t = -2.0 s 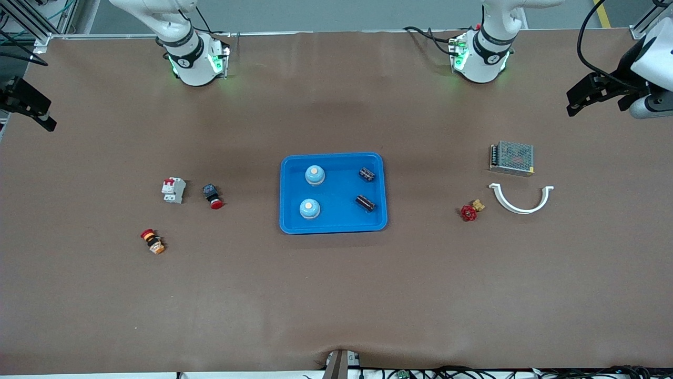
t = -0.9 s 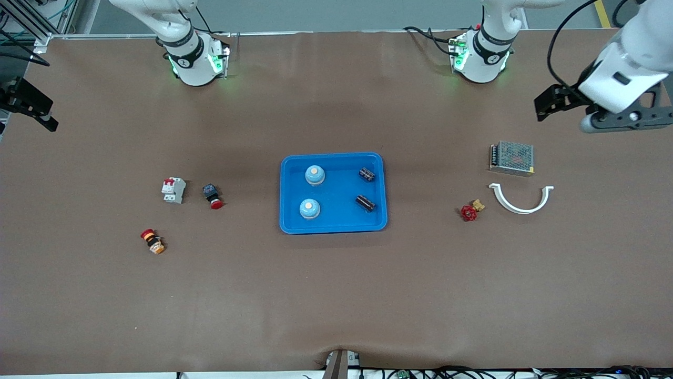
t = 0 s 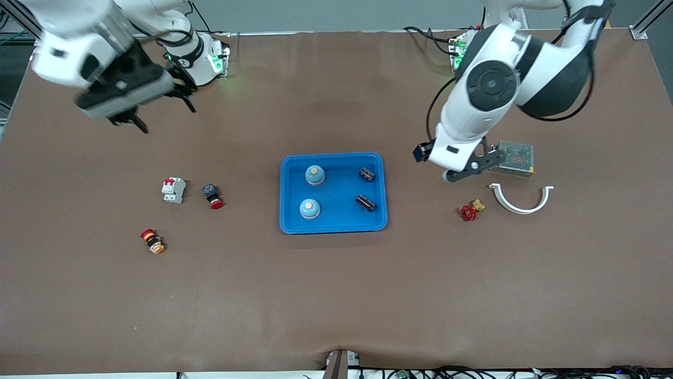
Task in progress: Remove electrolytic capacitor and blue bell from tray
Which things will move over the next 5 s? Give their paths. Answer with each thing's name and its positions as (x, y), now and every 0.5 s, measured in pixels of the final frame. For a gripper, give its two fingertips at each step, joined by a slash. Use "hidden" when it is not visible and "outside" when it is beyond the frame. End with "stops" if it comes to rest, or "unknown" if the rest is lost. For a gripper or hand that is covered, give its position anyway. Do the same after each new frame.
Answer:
robot's left gripper: (425, 158)/(457, 144) (386, 171)/(413, 155) (363, 175)/(383, 159) (359, 176)/(372, 162) (358, 179)/(367, 166) (358, 181)/(364, 174) (373, 180)/(379, 172) (420, 184)/(428, 176) (466, 191)/(475, 185) (510, 190)/(520, 185) (525, 187)/(535, 184)
robot's right gripper: (150, 130)/(193, 111) (190, 171)/(226, 153) (193, 182)/(228, 163) (239, 179)/(273, 172) (266, 173)/(298, 170) (289, 171)/(319, 168) (297, 173)/(325, 169) (301, 175)/(328, 171) (302, 176)/(328, 172) (303, 177)/(328, 173) (308, 177)/(325, 175)

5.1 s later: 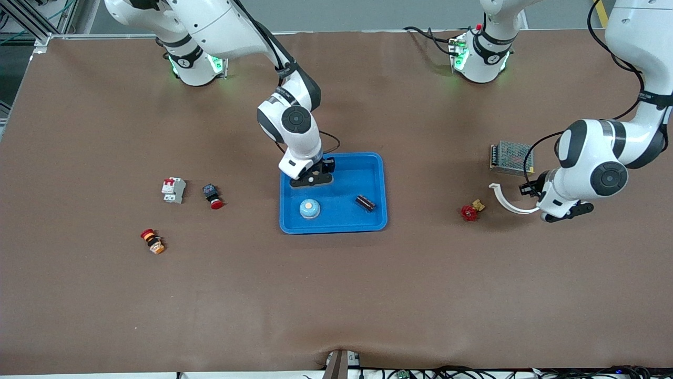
robot's left gripper: (525, 187)/(535, 184) (521, 187)/(531, 185) (516, 189)/(527, 187) (520, 195)/(547, 189) (514, 196)/(544, 190) (496, 201)/(525, 192) (455, 205)/(482, 193) (416, 204)/(440, 189) (387, 205)/(408, 187) (367, 209)/(382, 191) (357, 211)/(370, 194)
robot's right gripper: (307, 178)/(325, 175) (282, 180)/(301, 177) (225, 188)/(246, 180) (157, 189)/(175, 177) (127, 193)/(144, 180) (119, 198)/(135, 185) (126, 204)/(140, 192) (124, 206)/(142, 190) (118, 206)/(139, 186) (125, 189)/(155, 172) (184, 177)/(219, 171)

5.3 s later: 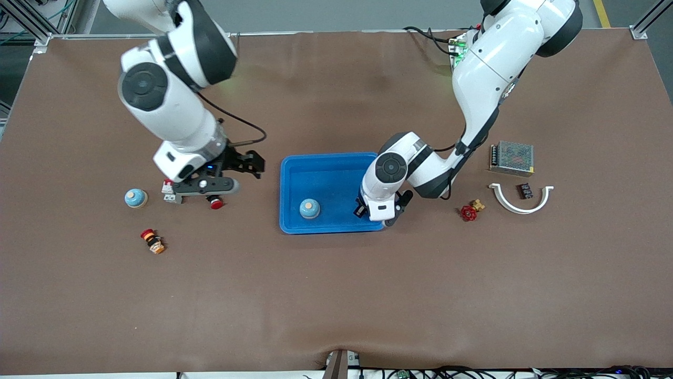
robot's left gripper: (360, 211)/(369, 198) (362, 211)/(367, 204) (370, 215)/(376, 208) (407, 220)/(414, 213) (446, 223)/(454, 217) (477, 225)/(485, 219) (499, 224)/(508, 219) (520, 229)/(529, 225) (524, 231)/(533, 228) (519, 233)/(535, 227) (516, 238)/(541, 228)
robot's right gripper: (222, 177)/(258, 175) (261, 199)/(293, 201) (281, 206)/(310, 207) (288, 207)/(316, 207) (291, 208)/(319, 209) (292, 212)/(319, 213) (295, 212)/(322, 212) (300, 215)/(318, 215) (299, 216)/(318, 216) (278, 222)/(298, 221) (232, 239)/(252, 232)

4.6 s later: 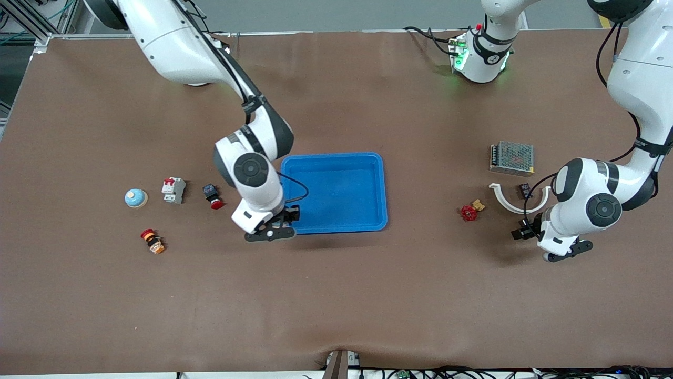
robot's left gripper: (517, 234)/(538, 226) (517, 240)/(543, 230) (528, 238)/(558, 228) (536, 234)/(570, 223) (544, 225)/(581, 213) (549, 207)/(588, 196) (580, 181)/(617, 170) (574, 159)/(615, 150) (576, 140)/(618, 132) (574, 131)/(618, 125) (575, 129)/(618, 123)
robot's right gripper: (269, 225)/(290, 222) (216, 245)/(236, 236) (177, 256)/(194, 243) (184, 254)/(200, 242) (181, 255)/(205, 237) (180, 233)/(209, 219) (154, 185)/(190, 171) (89, 140)/(130, 131) (34, 116)/(80, 112) (22, 119)/(70, 116) (12, 117)/(61, 117)

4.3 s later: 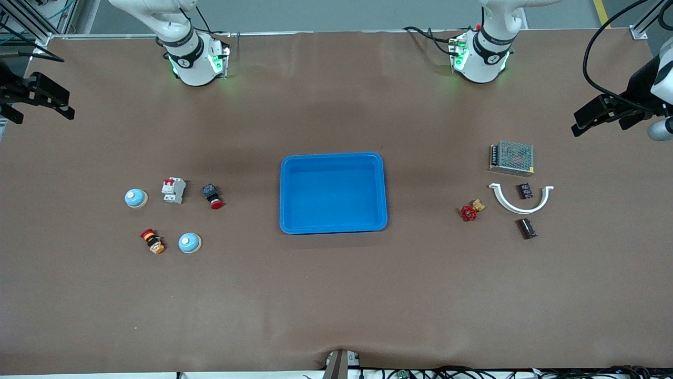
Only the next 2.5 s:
robot's left gripper: (575, 133)/(618, 127) (575, 129)/(618, 123) (570, 129)/(614, 123) (565, 124)/(608, 121) (572, 125)/(618, 122) (573, 124)/(619, 122)

